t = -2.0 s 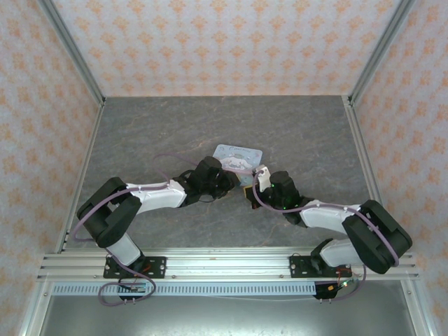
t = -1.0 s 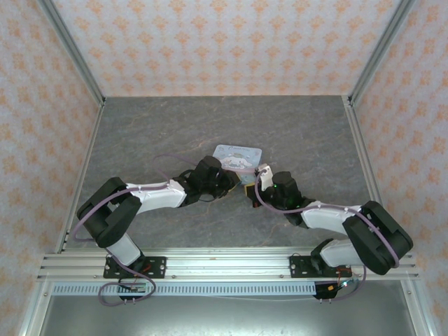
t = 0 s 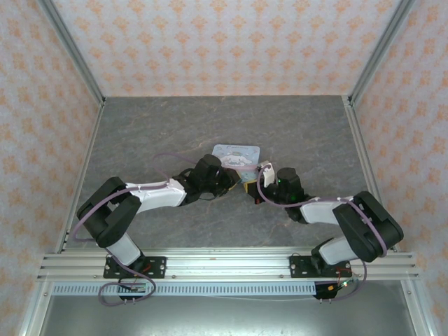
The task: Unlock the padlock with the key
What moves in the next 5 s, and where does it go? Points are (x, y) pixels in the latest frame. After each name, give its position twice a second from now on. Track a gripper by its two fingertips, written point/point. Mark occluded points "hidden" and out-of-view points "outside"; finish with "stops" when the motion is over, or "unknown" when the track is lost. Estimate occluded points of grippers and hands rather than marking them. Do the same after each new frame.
robot's right gripper: (246, 184)/(246, 184) (243, 182)/(243, 182) (245, 184)/(245, 184) (246, 184)/(246, 184) (245, 185)/(245, 185) (244, 185)/(244, 185) (244, 184)/(246, 185) (248, 184)/(256, 183) (249, 193)/(255, 185) (249, 190)/(253, 181) (245, 187)/(249, 179)

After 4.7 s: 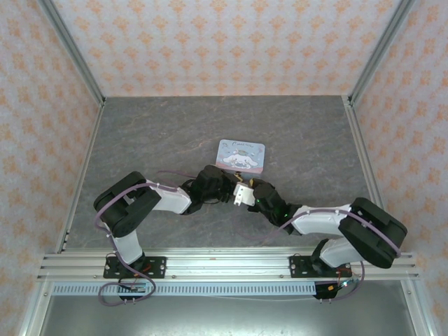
robot's left gripper: (240, 182)/(240, 181) (240, 181)/(240, 181) (238, 180)/(238, 179) (239, 178)/(239, 178) (239, 177)/(239, 176) (238, 179)/(238, 179) (236, 187)/(239, 179) (223, 181)/(230, 166) (188, 176)/(202, 160) (195, 161)/(215, 153) (204, 165)/(219, 159)
robot's right gripper: (248, 190)/(252, 181) (244, 186)/(247, 179) (243, 181)/(243, 181) (244, 179)/(244, 179) (244, 178)/(244, 178) (242, 182)/(242, 182) (241, 188)/(241, 188) (243, 189)/(243, 189) (243, 191)/(243, 191) (245, 189)/(248, 190) (246, 184)/(256, 185)

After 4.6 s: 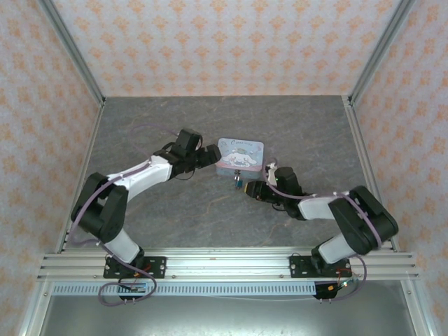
small metal key: (237, 188) (237, 186) (236, 185) (235, 184) (234, 184) (233, 184) (230, 181) stops
robot's left gripper: (198, 162)/(217, 155) (205, 165)/(219, 159) (205, 170)/(219, 164) stops
robot's right gripper: (246, 187)/(250, 189) (244, 183)/(254, 185) (239, 175)/(247, 177) (241, 171)/(249, 173) (238, 177)/(243, 178) (239, 173)/(243, 174) (238, 171)/(240, 172) stops

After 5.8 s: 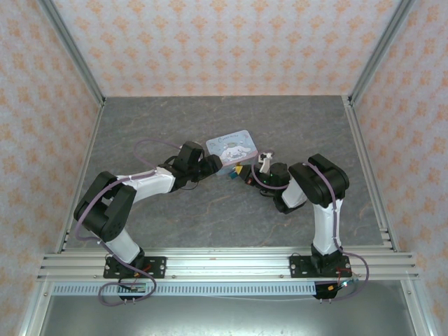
small teal padlock: (234, 174) (235, 174) (237, 173) (241, 169) (252, 171) (258, 184) (262, 200) (265, 212) stops
small metal key: (230, 179) (232, 180) (234, 179) (238, 174) (248, 176) (253, 190) (257, 206) (260, 218) stops
robot's left gripper: (206, 172)/(219, 165) (207, 172)/(219, 164) (207, 172)/(220, 164) (206, 172)/(220, 164) (196, 173)/(216, 164) (185, 171)/(207, 164) (183, 172)/(205, 166) (153, 159)/(178, 153) (124, 162)/(152, 155) (130, 163)/(156, 159) (132, 160)/(157, 157)
robot's right gripper: (238, 169)/(238, 169) (239, 169)/(239, 169) (242, 169)/(242, 169) (247, 163)/(248, 163) (258, 166)/(258, 166) (263, 200)/(263, 200) (265, 205)/(269, 207) (279, 168)/(295, 171) (310, 165)/(334, 174) (306, 158)/(329, 164) (303, 151)/(326, 157)

